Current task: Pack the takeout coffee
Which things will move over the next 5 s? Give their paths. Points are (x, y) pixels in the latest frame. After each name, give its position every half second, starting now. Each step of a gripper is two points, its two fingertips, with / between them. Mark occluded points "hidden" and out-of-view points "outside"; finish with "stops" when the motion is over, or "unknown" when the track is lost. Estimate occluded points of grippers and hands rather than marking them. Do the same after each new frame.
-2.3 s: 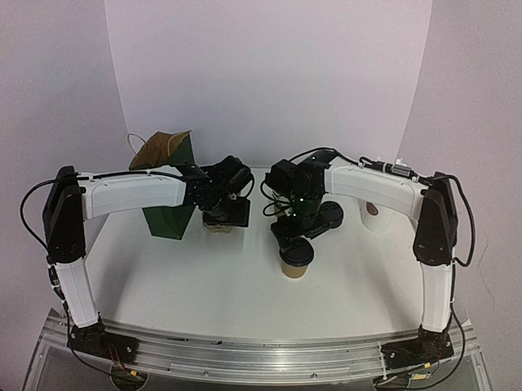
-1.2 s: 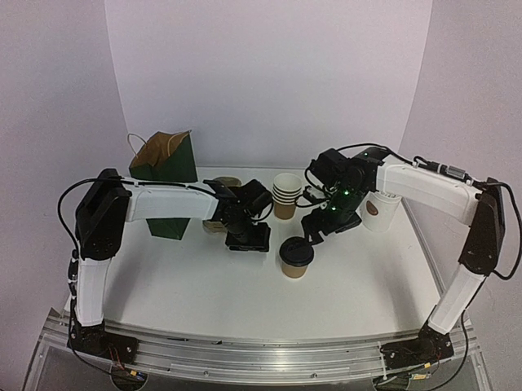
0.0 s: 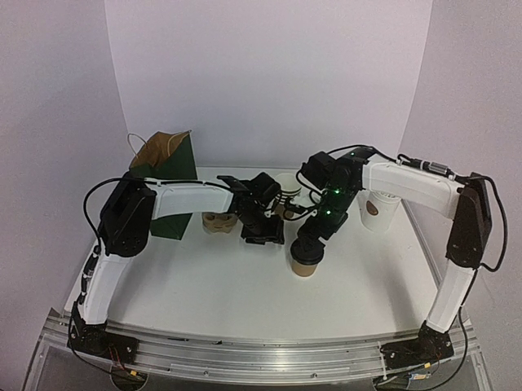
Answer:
robot's left gripper: (264, 242)/(281, 242) (253, 236)/(271, 235) (253, 236)/(271, 235) (252, 236)/(271, 235) (252, 236)/(270, 235) (249, 239)/(268, 239) (249, 237)/(267, 237) (249, 237)/(267, 237) (251, 233)/(269, 233) (253, 229)/(271, 229) (249, 228)/(268, 227)
robot's right gripper: (305, 252)/(322, 233) (306, 252)/(318, 229) (307, 257)/(313, 231) (308, 262)/(313, 238) (307, 262)/(312, 239) (308, 261)/(313, 239) (307, 260)/(314, 238) (307, 262)/(317, 239) (303, 253)/(315, 231) (305, 247)/(319, 226) (286, 231)/(304, 210)

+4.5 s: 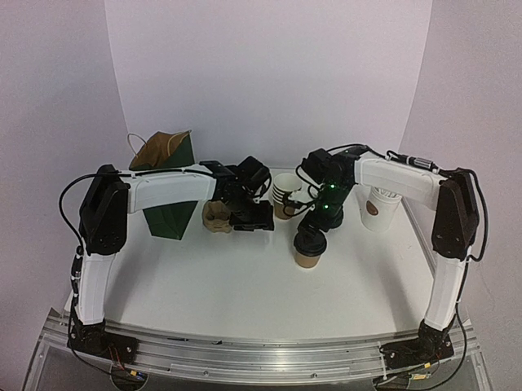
brown coffee cup with black lid: (309, 248) (309, 248) (309, 248) (319, 254) (344, 260) (361, 258) stops
robot's left gripper: (253, 229)/(272, 228) (248, 227)/(266, 227) (234, 223)/(253, 222) (235, 222)/(254, 222) (241, 220)/(259, 219) (246, 215)/(265, 214) (247, 209)/(265, 208) (241, 145)/(262, 145) (173, 100)/(197, 96) (185, 115)/(208, 112) (197, 131)/(218, 129)
robot's right gripper: (304, 245)/(319, 224) (284, 231)/(302, 211) (284, 238)/(301, 219) (297, 256)/(313, 236) (328, 261)/(346, 242) (347, 255)/(367, 236) (336, 242)/(359, 224) (295, 192)/(322, 182) (295, 194)/(323, 184) (245, 196)/(273, 186) (236, 201)/(258, 186)

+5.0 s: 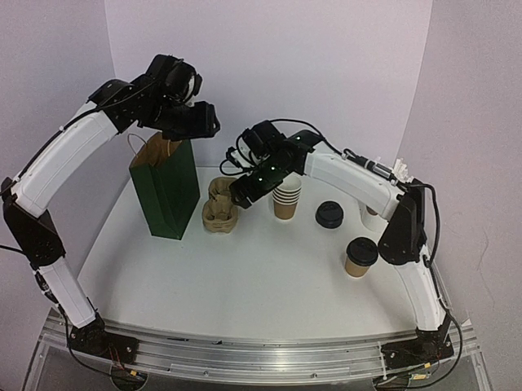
brown pulp cup carrier: (222, 203) (222, 203) (222, 203) (222, 203) (222, 203) (222, 203) (222, 202) (221, 202) (220, 201) (219, 189) (230, 193)
robot's left gripper: (197, 131)/(218, 129) (211, 167)/(231, 166) (209, 192)/(226, 187) (216, 206)/(228, 195) (217, 206)/(224, 194) (220, 204)/(225, 194) (222, 204)/(224, 200) (222, 202)/(223, 199) (221, 199)/(222, 197) (220, 186)/(221, 184) (235, 183)/(236, 181)
robot's right gripper: (236, 201)/(258, 186) (297, 201)/(321, 180) (299, 198)/(324, 177) (295, 205)/(318, 183) (293, 207)/(315, 185) (294, 210)/(315, 187) (294, 211)/(316, 189) (293, 213)/(314, 191) (292, 214)/(313, 192) (291, 215)/(312, 192) (296, 203)/(319, 181)

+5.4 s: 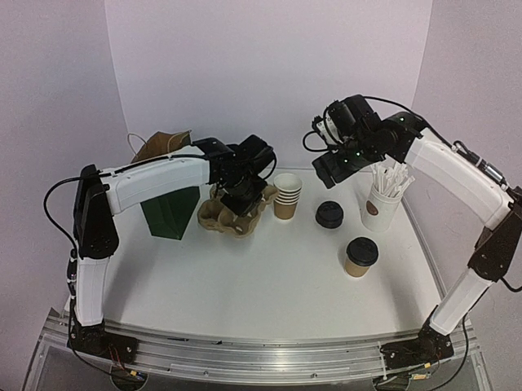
brown pulp cup carrier: (249, 211) (272, 238) (292, 253) stops
green paper bag: (166, 185) (166, 185) (166, 185) (166, 185) (166, 185) (166, 185) (166, 185) (166, 184) (164, 183) (161, 182) (184, 202)
robot's left gripper: (252, 205)/(252, 205) (269, 239)/(270, 238) (291, 257)/(302, 248) (284, 245)/(301, 236) (230, 116)/(253, 107) (116, 102)/(142, 86) (106, 149)/(134, 139) (130, 161)/(149, 158) (144, 157)/(144, 157) (133, 160)/(134, 160) (155, 176)/(155, 176)
robot's right gripper: (319, 174)/(347, 157) (331, 161)/(361, 146) (340, 165)/(370, 150) (339, 162)/(371, 147) (325, 151)/(359, 138) (315, 152)/(348, 139) (311, 157)/(343, 143) (312, 157)/(343, 143) (306, 170)/(337, 155) (303, 194)/(333, 180) (302, 197)/(331, 185)

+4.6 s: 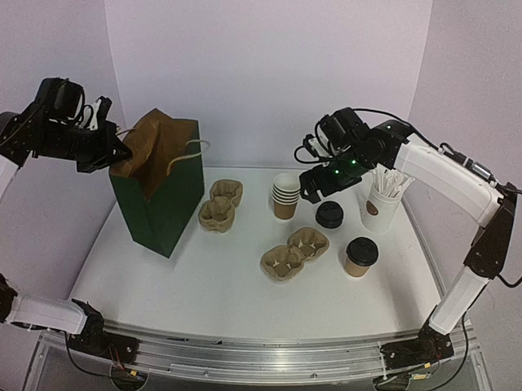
brown pulp cup carrier: (294, 253) (294, 253) (294, 253) (294, 253) (294, 253) (295, 253) (296, 208) (293, 142) (269, 146) (243, 166) (240, 176)
green paper bag: (160, 182) (190, 207) (199, 215) (199, 220) (208, 229) (211, 234) (211, 234) (217, 233) (233, 232) (247, 231) (246, 231)
robot's left gripper: (132, 155)/(133, 155) (159, 178)/(159, 178) (165, 184)/(165, 184) (168, 193)/(168, 193) (178, 199)/(178, 199) (177, 210)/(191, 203) (180, 206)/(194, 198) (197, 209)/(210, 202) (224, 206)/(238, 199) (223, 196)/(237, 188) (212, 207)/(228, 200)
robot's right gripper: (302, 194)/(332, 182) (302, 206)/(331, 194) (292, 251)/(314, 238) (289, 263)/(305, 253) (289, 260)/(302, 252) (292, 260)/(299, 255) (304, 229)/(308, 227) (304, 131)/(308, 129) (270, 143)/(274, 142) (249, 164)/(252, 163) (243, 178)/(246, 177)

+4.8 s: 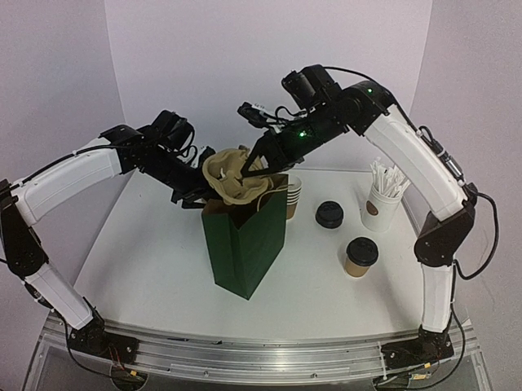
brown pulp cup carrier: (238, 175) (245, 177) (251, 187) (251, 200) (253, 208) (254, 210) (255, 211) (255, 212) (255, 215) (254, 219) hidden
robot's left gripper: (215, 205)/(232, 198) (208, 211)/(226, 204) (202, 222)/(219, 218) (202, 226)/(218, 224) (207, 218)/(225, 215) (206, 211)/(221, 208) (210, 196)/(223, 192) (226, 192)/(233, 191) (226, 189)/(226, 188) stops
robot's right gripper: (244, 173)/(247, 173) (251, 176)/(255, 176) (256, 185)/(259, 183) (254, 199)/(258, 197) (258, 210)/(262, 207) (258, 213)/(263, 209) (260, 219)/(264, 215) (259, 219)/(263, 215) (263, 227)/(267, 223) (257, 234)/(261, 230) (260, 244)/(264, 241)

